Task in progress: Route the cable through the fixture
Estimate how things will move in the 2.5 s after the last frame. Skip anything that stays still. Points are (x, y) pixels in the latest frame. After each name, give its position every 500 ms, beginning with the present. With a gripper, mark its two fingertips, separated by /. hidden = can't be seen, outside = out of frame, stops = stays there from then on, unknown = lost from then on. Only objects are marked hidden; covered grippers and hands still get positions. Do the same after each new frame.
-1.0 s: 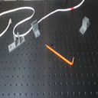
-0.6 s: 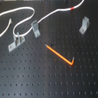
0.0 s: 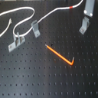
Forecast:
white cable with red tape: (39, 21) (40, 20) (42, 17) (43, 16) (43, 15) (44, 14)
robot gripper: outside outside (85, 3)/(87, 2) (83, 6)/(85, 5) (83, 9)/(85, 8) (82, 12)/(84, 11)

